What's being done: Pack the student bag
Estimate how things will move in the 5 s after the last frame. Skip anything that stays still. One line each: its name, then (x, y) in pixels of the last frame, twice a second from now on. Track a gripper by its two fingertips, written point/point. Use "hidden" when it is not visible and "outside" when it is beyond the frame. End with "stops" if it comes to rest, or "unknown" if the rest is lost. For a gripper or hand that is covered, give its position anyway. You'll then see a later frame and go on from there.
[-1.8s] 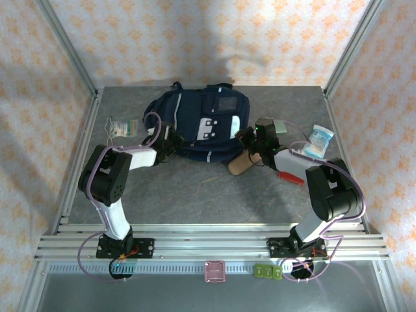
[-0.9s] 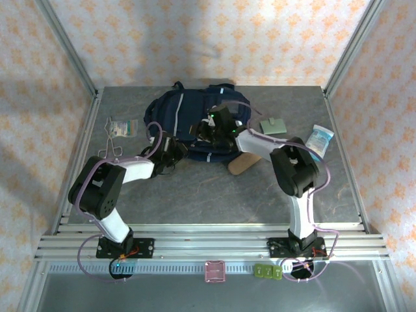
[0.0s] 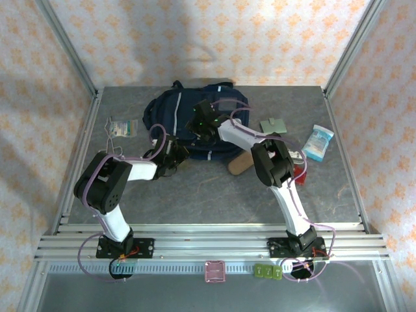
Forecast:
left gripper: (188, 151)/(186, 156) (188, 146)/(186, 150) (187, 139)/(188, 145) (189, 127)/(192, 135) (191, 124)/(195, 133) (195, 134)/(197, 142) (193, 132)/(195, 140) (193, 128)/(194, 135) (181, 131)/(182, 138) (181, 136)/(184, 143) (188, 136)/(191, 144)
right gripper: (188, 123)/(187, 127) (191, 120)/(189, 125) (192, 117)/(190, 123) (192, 117)/(190, 122) (193, 115)/(191, 121) (193, 115)/(190, 120) stops

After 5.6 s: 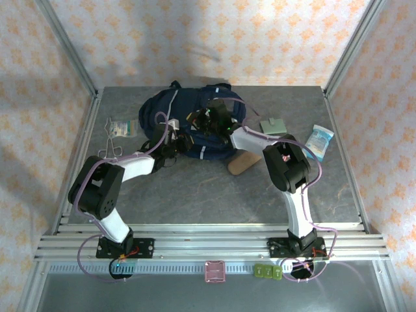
left gripper: (190, 136)/(192, 143) (188, 138)/(190, 143) (193, 138)/(195, 143) (199, 138)/(200, 143) (199, 139)/(200, 144) (184, 140)/(185, 146) (189, 144)/(189, 149) (206, 147)/(206, 152) (205, 148)/(205, 153) (184, 148)/(185, 153) (182, 152)/(183, 157)
right gripper: (190, 114)/(187, 119) (189, 114)/(186, 119) (196, 121)/(197, 130) (204, 129)/(209, 141) (211, 135)/(218, 148) (217, 135)/(222, 142) (222, 127)/(227, 134) (218, 138)/(228, 151) (203, 142)/(211, 150) (204, 142)/(211, 149) (211, 134)/(216, 140)

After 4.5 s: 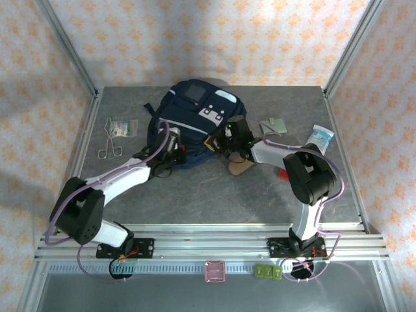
navy blue backpack: (194, 122) (190, 125) (186, 125) stops
left gripper: (184, 148)/(185, 153) (182, 152)/(183, 157) (200, 146)/(200, 151) (199, 146)/(200, 151) (188, 147)/(189, 152) (176, 149)/(177, 154) (187, 152)/(187, 157) (185, 153)/(185, 158) (183, 150)/(183, 157) (203, 140)/(204, 147) (209, 121)/(211, 126)
right gripper: (204, 142)/(211, 149) (211, 134)/(216, 140) (219, 121)/(229, 134) (211, 131)/(218, 140) (207, 136)/(213, 143) (210, 131)/(215, 138) (210, 125)/(215, 132) (210, 125)/(215, 131) (210, 124)/(215, 132) (210, 121)/(218, 133) (215, 124)/(224, 136)

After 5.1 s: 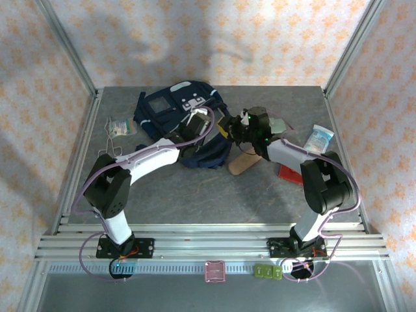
tan glasses case: (245, 161) (245, 161) (245, 161) (245, 161) (245, 161) (248, 161) (223, 149) (198, 138) (200, 137) (200, 135) (198, 129)
left gripper: (211, 118)/(212, 122) (204, 114)/(205, 117) (196, 109)/(199, 112) (191, 109)/(194, 111) (190, 110)/(193, 112) (190, 111)/(192, 112) (188, 110)/(190, 112) (185, 110)/(188, 112) (185, 110)/(188, 112) (186, 111)/(188, 113) (187, 113)/(189, 115)
right gripper: (216, 124)/(226, 136) (216, 124)/(223, 134) (215, 124)/(220, 131) (229, 143)/(249, 163) (231, 154)/(251, 176) (235, 161)/(250, 175) (214, 153)/(229, 159) (191, 143)/(208, 142) (198, 146)/(210, 150) (206, 148)/(208, 159) (203, 140)/(205, 149)

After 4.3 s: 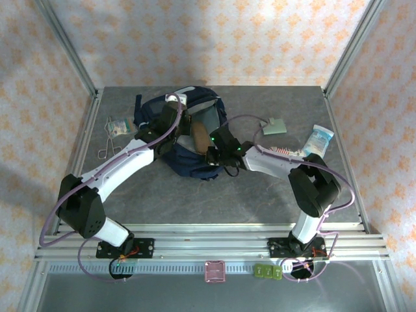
tan glasses case: (201, 137) (198, 131) (196, 125) (194, 119) stops
red and white striped case: (287, 156) (287, 156) (287, 156) (287, 156) (287, 156) (287, 156) (287, 156) (287, 156) (286, 154) (264, 152) (259, 151)
left gripper: (185, 110)/(188, 112) (186, 112)/(189, 114) (187, 115)/(190, 117) (188, 118)/(191, 120) stops
right gripper: (207, 151)/(209, 162) (204, 143)/(206, 153) (201, 135)/(204, 144) (198, 126)/(201, 135) (212, 126)/(216, 133) (240, 131)/(246, 144) (272, 140)/(280, 163) (275, 144)/(281, 166) (273, 146)/(280, 166) (246, 149)/(261, 164) (239, 155)/(261, 166)

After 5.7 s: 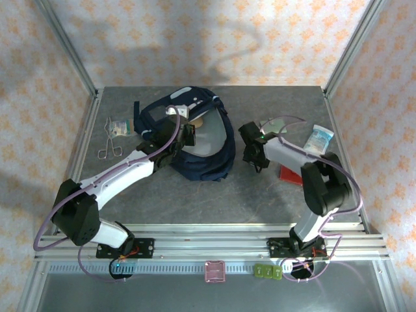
navy blue backpack: (188, 132) (188, 133) (187, 134) (187, 135) (188, 135) (188, 135) (189, 136) (193, 131) (196, 127) stops
red and white striped case: (261, 151) (233, 147) (205, 143) (200, 142) (197, 140) (192, 136) hidden hidden hidden hidden hidden
left gripper: (188, 120)/(191, 122) (187, 119)/(190, 121) (185, 117)/(188, 119) (185, 117)/(188, 119) (186, 119)/(189, 121) (188, 121)/(190, 123) (192, 122)/(194, 124) (214, 122)/(216, 126) (209, 129)/(212, 135) (183, 138)/(188, 146) (182, 134)/(187, 140)
right gripper: (245, 160)/(265, 167) (221, 155)/(239, 156) (197, 150)/(213, 146) (201, 148)/(209, 154) (198, 145)/(202, 152) (195, 139)/(197, 147) (203, 138)/(204, 147) (223, 146)/(225, 154) (227, 150)/(228, 158) (219, 151)/(219, 159) (218, 150)/(218, 159)

